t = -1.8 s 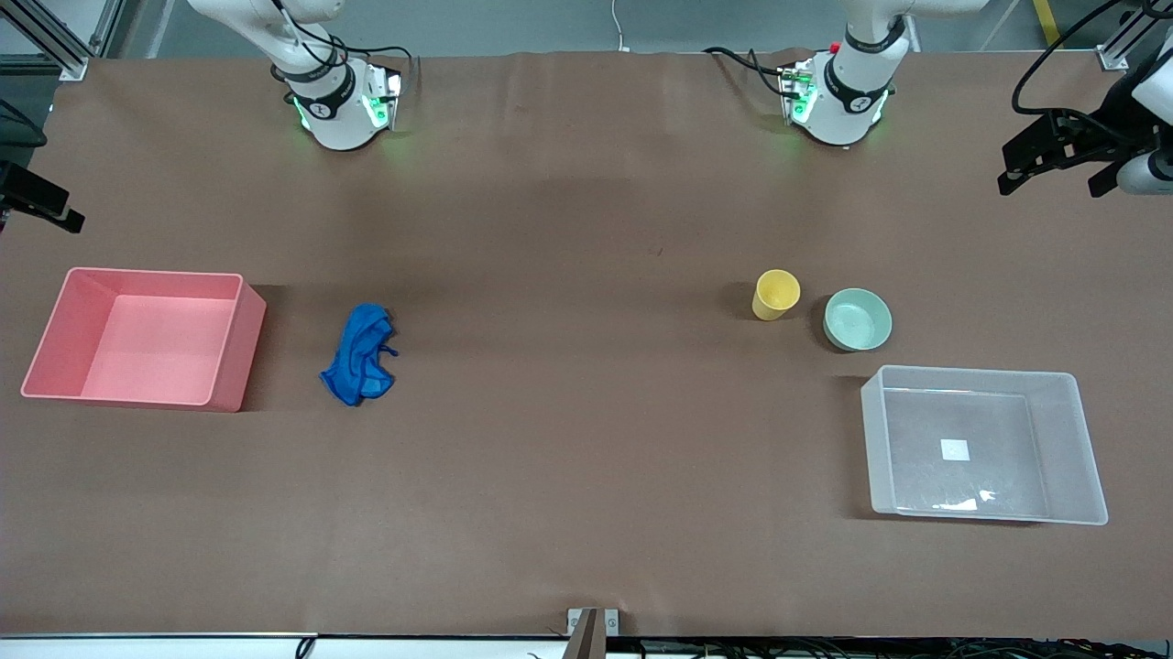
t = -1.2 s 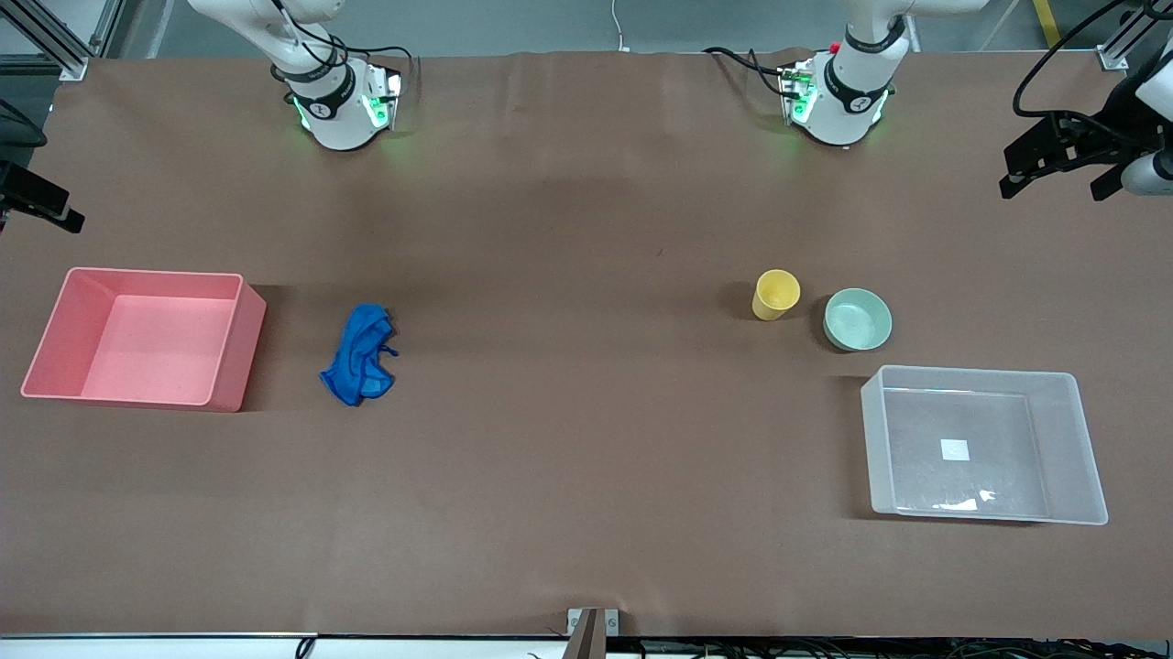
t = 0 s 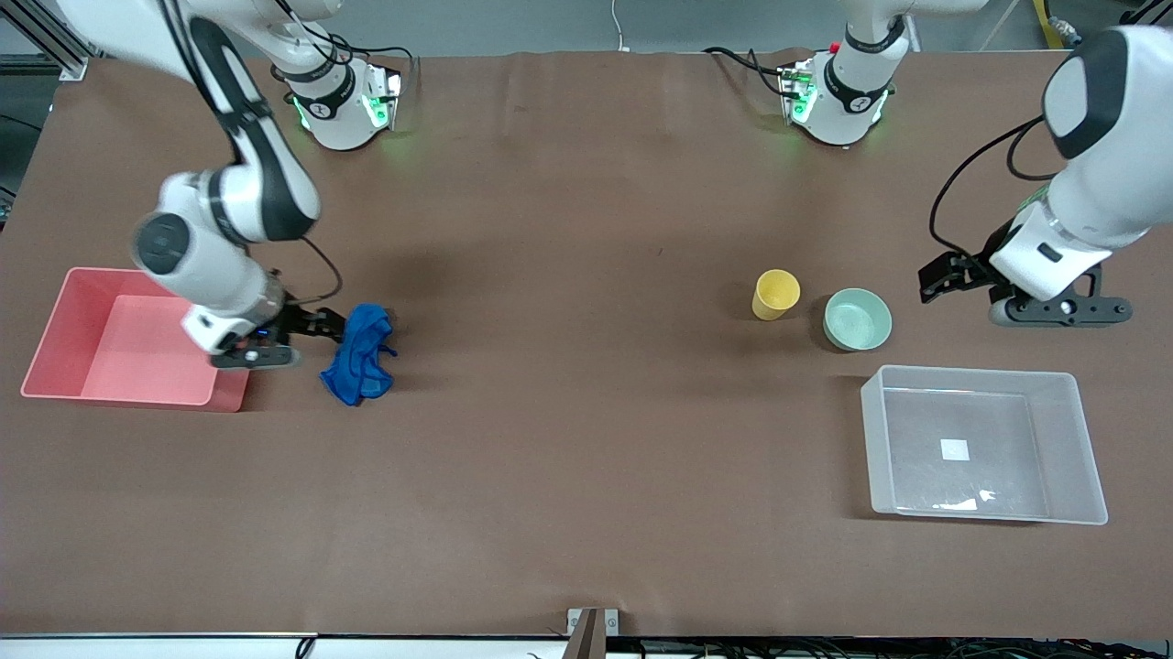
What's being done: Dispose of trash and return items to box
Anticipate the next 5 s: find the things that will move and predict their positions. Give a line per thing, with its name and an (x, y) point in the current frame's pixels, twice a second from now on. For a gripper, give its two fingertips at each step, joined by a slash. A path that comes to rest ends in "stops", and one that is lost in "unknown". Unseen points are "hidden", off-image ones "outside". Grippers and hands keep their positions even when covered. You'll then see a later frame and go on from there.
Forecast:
blue cloth: (361, 355) (361, 355) (361, 357) (224, 342) (96, 332) (113, 338) (151, 339) (185, 341) stops
mint green bowl: (856, 318) (856, 318) (856, 318) (856, 318) (856, 318) (856, 318) (856, 318) (856, 318) (856, 318) (869, 310) (919, 355)
left gripper: (343, 324)/(268, 344) (379, 337)/(345, 348) (370, 337)/(357, 342) (230, 317)/(220, 324) (99, 303)/(93, 311) (100, 315)/(77, 323) (119, 323)/(71, 329) (131, 325)/(61, 330) (85, 283)/(15, 277) (71, 235)/(1, 233) (69, 219)/(2, 221)
right gripper: (924, 297)/(997, 298) (907, 316)/(974, 320) (898, 324)/(957, 326) (892, 330)/(945, 330) (888, 336)/(935, 334) (881, 330)/(925, 330) (871, 321)/(910, 323) (862, 313)/(896, 316) (869, 310)/(889, 314) (890, 302)/(903, 306) (946, 345)/(957, 349)

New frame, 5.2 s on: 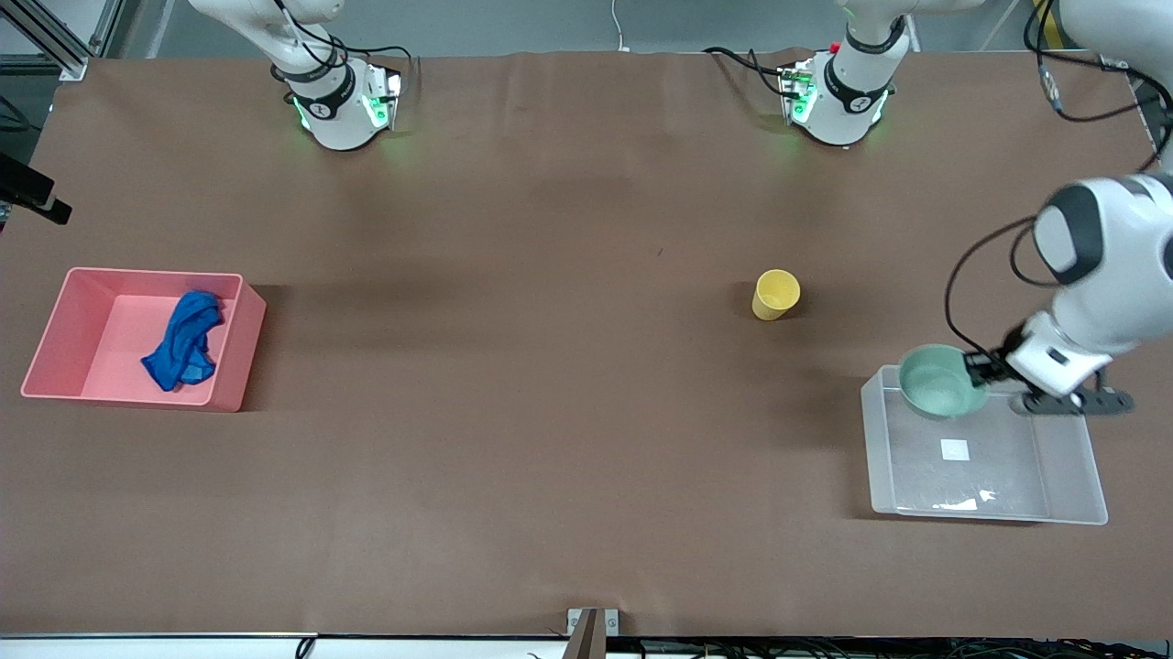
mint green bowl: (942, 381) (951, 404) (960, 428) (956, 433) stops
yellow cup: (775, 295) (775, 295) (775, 295) (775, 295) (775, 295) (775, 295) (775, 295) (822, 317) (888, 348) (954, 379) (964, 401)
right gripper: (970, 370)/(981, 373) (980, 397)/(990, 401) (989, 424)/(1000, 428) (976, 428)/(1026, 433) (929, 366)/(998, 377) (805, 297)/(851, 298) (782, 290)/(804, 293) (827, 309)/(841, 313) (900, 339)/(913, 343) (973, 370)/(986, 373) (981, 393)/(996, 397)

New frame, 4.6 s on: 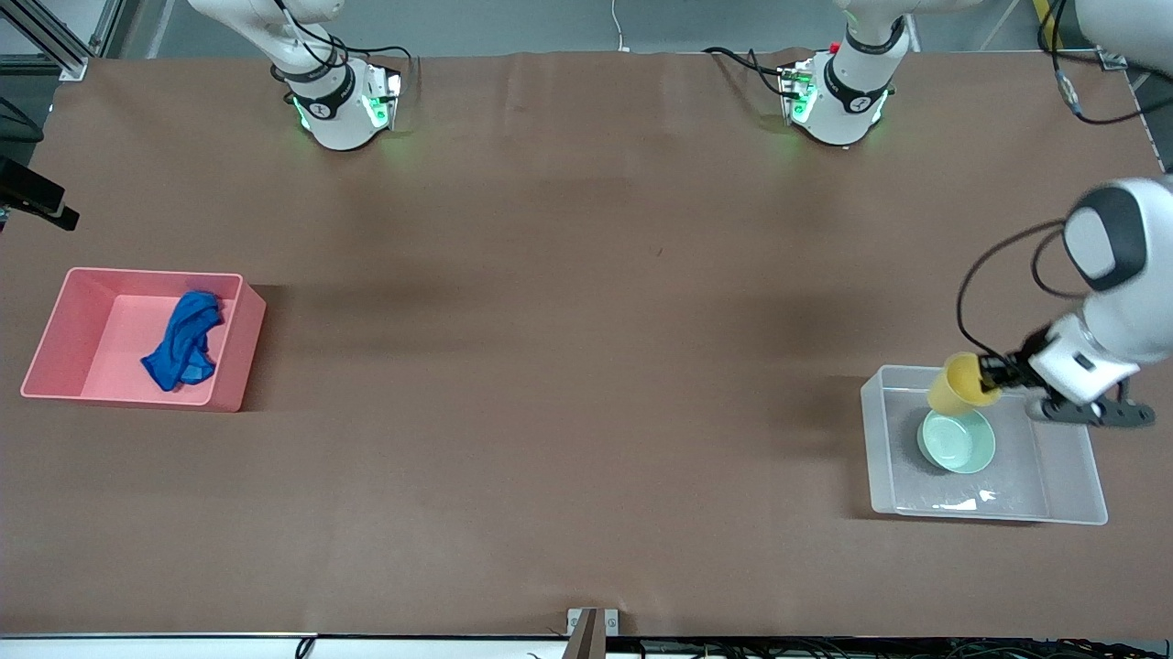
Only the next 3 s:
yellow cup: (962, 383) (964, 403) (966, 424) stops
right gripper: (982, 373)/(995, 377) (981, 396)/(996, 400) (979, 419)/(997, 422) (1010, 379)/(1072, 387) (1023, 327)/(1107, 335) (1019, 265)/(1108, 272) (1017, 223)/(1109, 229)

